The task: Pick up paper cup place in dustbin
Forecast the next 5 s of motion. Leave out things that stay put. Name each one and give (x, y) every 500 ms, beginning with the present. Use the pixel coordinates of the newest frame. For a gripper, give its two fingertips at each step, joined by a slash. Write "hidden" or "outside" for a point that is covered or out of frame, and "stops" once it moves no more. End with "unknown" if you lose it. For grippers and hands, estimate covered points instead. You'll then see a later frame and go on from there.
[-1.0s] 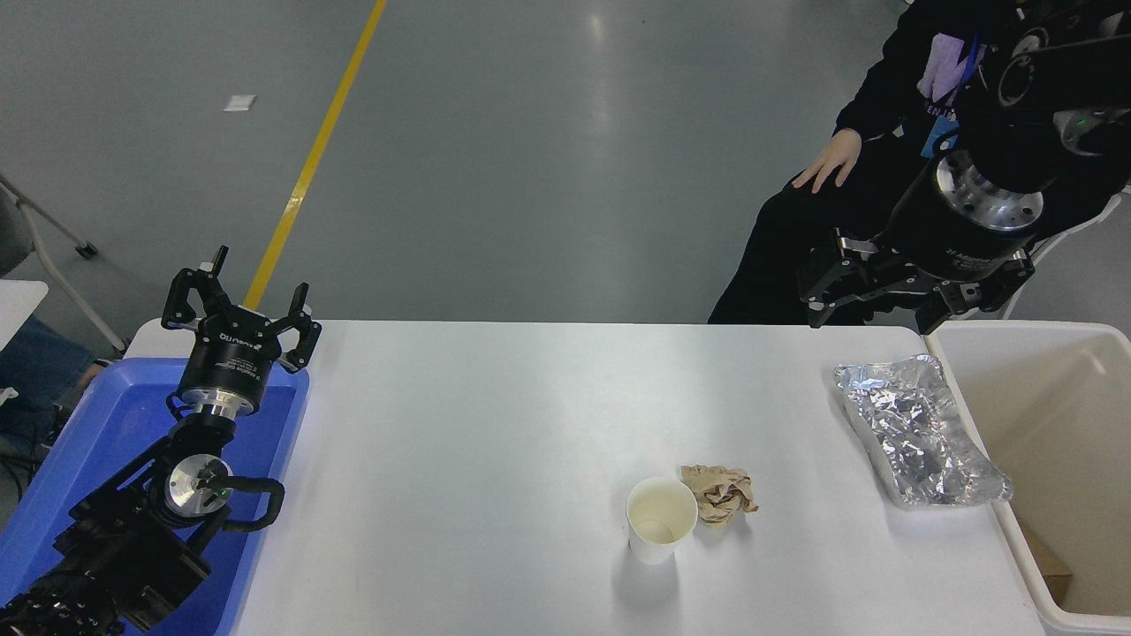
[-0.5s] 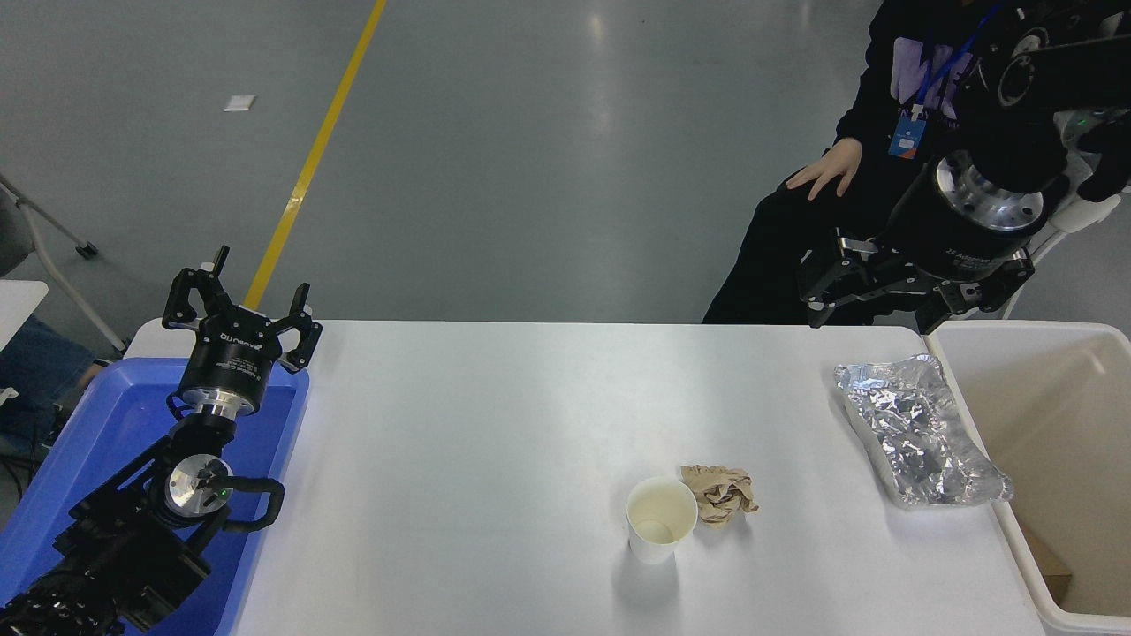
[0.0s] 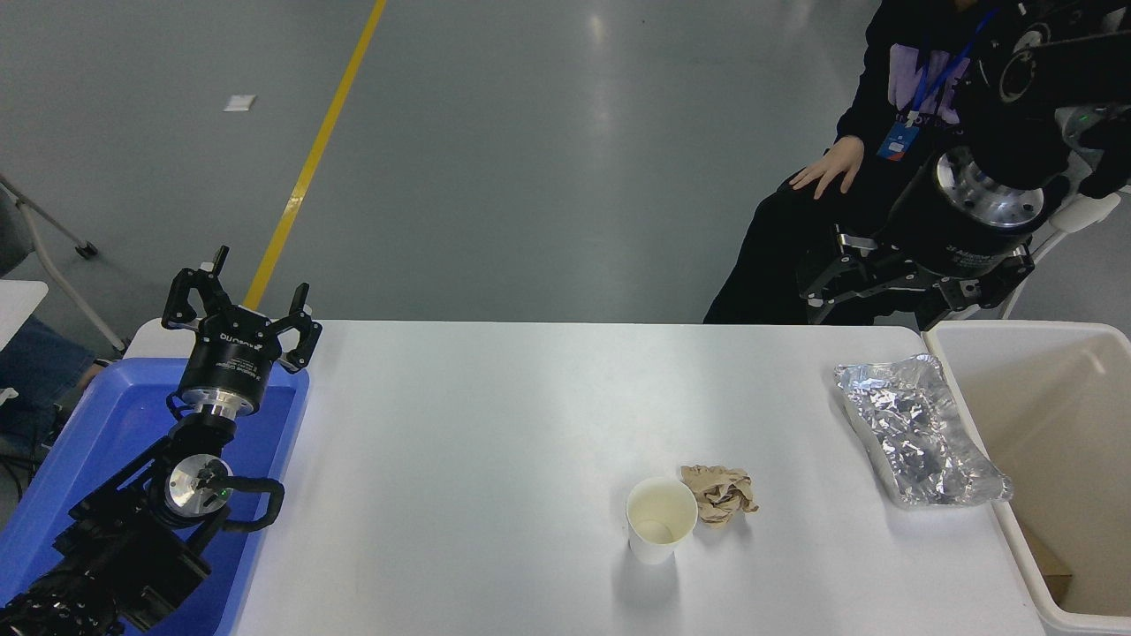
white paper cup: (661, 521) (661, 521) (661, 521) (661, 521) (661, 521) (661, 521) (661, 521) (661, 521) (665, 519) (689, 485) (766, 359)
robot's right gripper: (823, 317)/(924, 322) (815, 309)/(915, 315) (806, 310)/(905, 317) (809, 340)/(900, 355) (744, 397)/(824, 407) (686, 492)/(763, 499) (671, 514)/(741, 519) (683, 522)/(704, 524) (695, 525)/(695, 525) (715, 513)/(715, 513) (796, 404)/(796, 404)

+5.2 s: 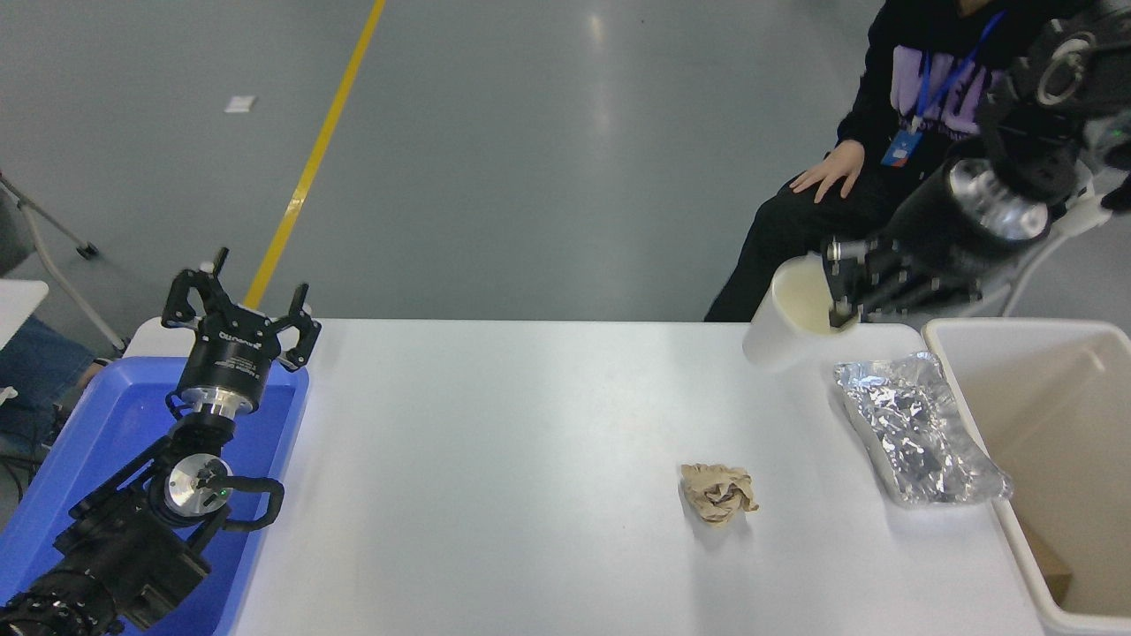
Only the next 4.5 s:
white paper cup: (795, 313) (853, 220) (1023, 251) hidden hidden (1126, 450) hidden hidden hidden hidden
robot's right gripper: (844, 324)/(844, 324) (908, 227)/(908, 227) (1105, 252)/(1105, 252) outside outside outside outside outside (1128, 434)/outside (1015, 390)/(1094, 443)

